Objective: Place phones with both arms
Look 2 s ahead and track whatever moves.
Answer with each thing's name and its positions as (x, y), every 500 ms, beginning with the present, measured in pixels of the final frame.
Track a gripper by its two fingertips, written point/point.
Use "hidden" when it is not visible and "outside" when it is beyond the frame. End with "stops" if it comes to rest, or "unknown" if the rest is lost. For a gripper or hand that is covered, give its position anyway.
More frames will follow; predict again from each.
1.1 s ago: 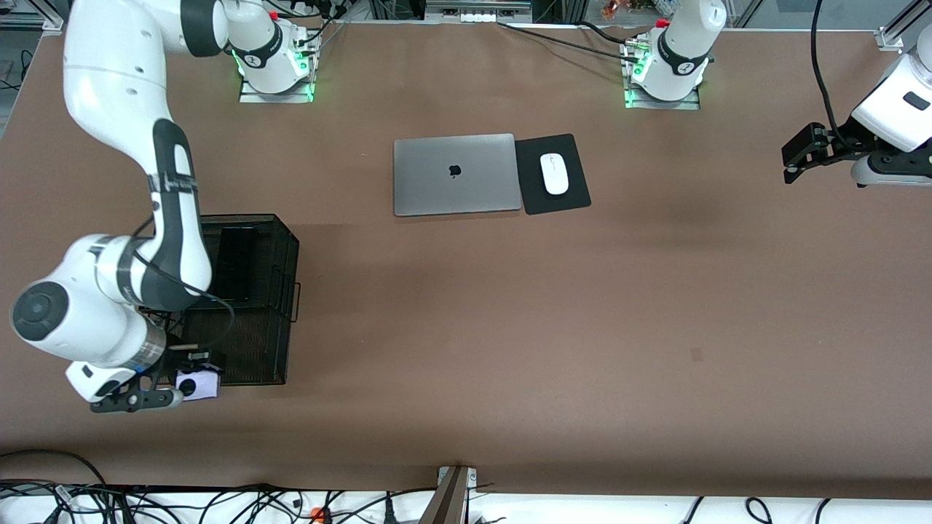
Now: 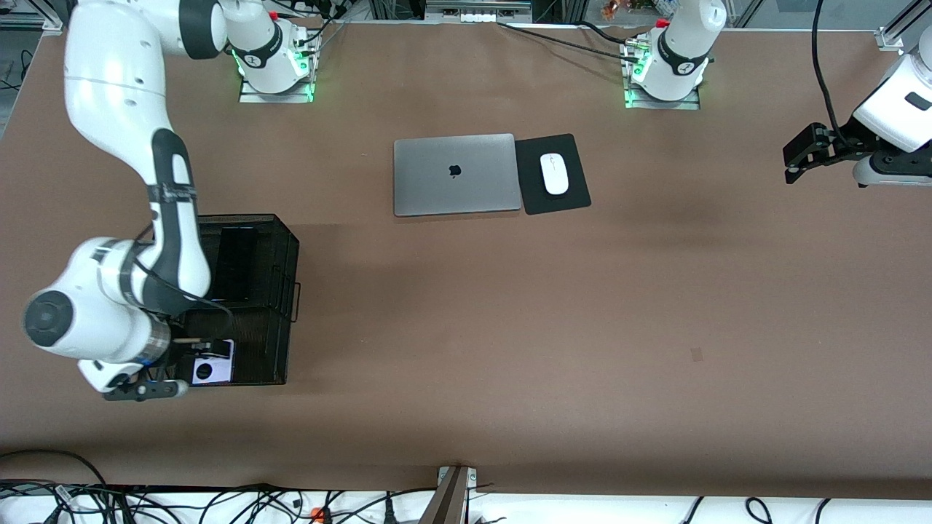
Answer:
robot's right gripper: (183, 356)/(225, 354) (122, 311)/(171, 309) (75, 236)/(128, 237) (59, 194)/(113, 198) (48, 182)/(104, 187)

